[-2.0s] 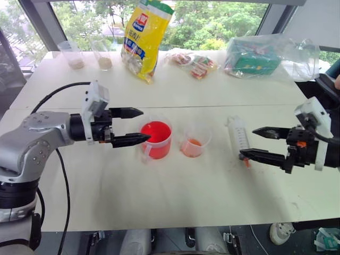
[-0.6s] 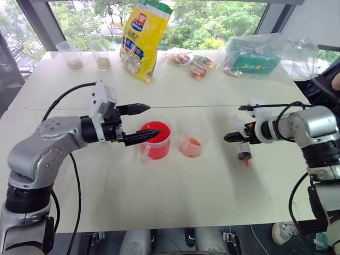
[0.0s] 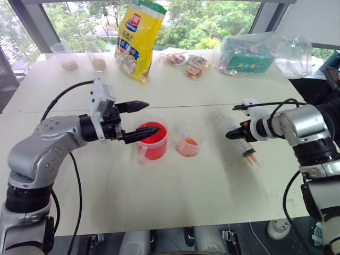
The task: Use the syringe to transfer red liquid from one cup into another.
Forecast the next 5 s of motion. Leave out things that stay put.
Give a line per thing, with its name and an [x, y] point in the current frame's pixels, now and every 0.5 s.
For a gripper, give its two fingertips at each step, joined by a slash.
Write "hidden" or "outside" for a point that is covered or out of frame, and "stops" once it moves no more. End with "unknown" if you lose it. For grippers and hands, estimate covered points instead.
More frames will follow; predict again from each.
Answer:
large clear plastic syringe: [239, 137] [199, 52] [156, 89] [151, 109] [151, 110] [151, 110] [152, 109] [152, 105] [152, 104] [148, 103] [158, 86]
left gripper: [149, 104]/[161, 128] [143, 82]/[152, 105] [133, 76]/[143, 101] [140, 78]/[151, 103] [144, 83]/[154, 104] [149, 83]/[155, 94] [152, 82]/[157, 86] [153, 75]/[157, 78] [153, 71]/[157, 74] [149, 72]/[156, 81] [134, 72]/[147, 93]
right gripper: [225, 135]/[234, 131] [185, 49]/[202, 40] [144, 90]/[158, 81] [140, 111]/[152, 99] [140, 113]/[152, 101] [140, 113]/[152, 101] [141, 112]/[154, 101] [142, 110]/[155, 99] [142, 110]/[155, 99] [138, 111]/[151, 101] [147, 93]/[161, 83]

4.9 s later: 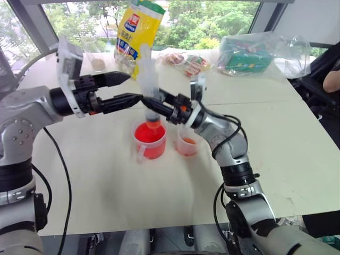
large clear plastic syringe: [150, 90] [192, 68] [194, 89] [192, 97] [191, 98] [192, 98] [192, 99] [191, 100] [190, 102] stops
left gripper: [131, 76]/[143, 96] [146, 58]/[159, 78] [169, 44]/[182, 64] [182, 50]/[190, 63] [193, 63]/[196, 70] [181, 57]/[187, 72] [185, 57]/[191, 72] [195, 60]/[199, 71] [205, 62]/[208, 70] [203, 68]/[205, 77] [203, 69]/[205, 78]
right gripper: [140, 98]/[153, 87] [177, 75]/[193, 67] [181, 94]/[196, 86] [179, 102]/[194, 94] [179, 103]/[193, 94] [179, 103]/[195, 94] [179, 105]/[194, 95] [179, 107]/[193, 97] [178, 109]/[192, 99] stops

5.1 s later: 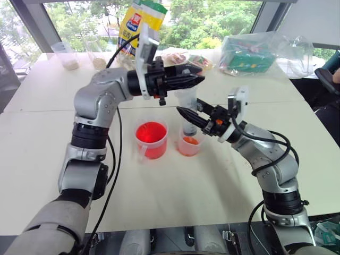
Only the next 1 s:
large clear plastic syringe: [188, 103] [207, 86] [230, 64]
left gripper: [203, 69]/[205, 78] [182, 72]/[188, 85] [156, 76]/[165, 95]
right gripper: [176, 107]/[190, 96] [196, 86]/[210, 78] [219, 59]/[235, 55]

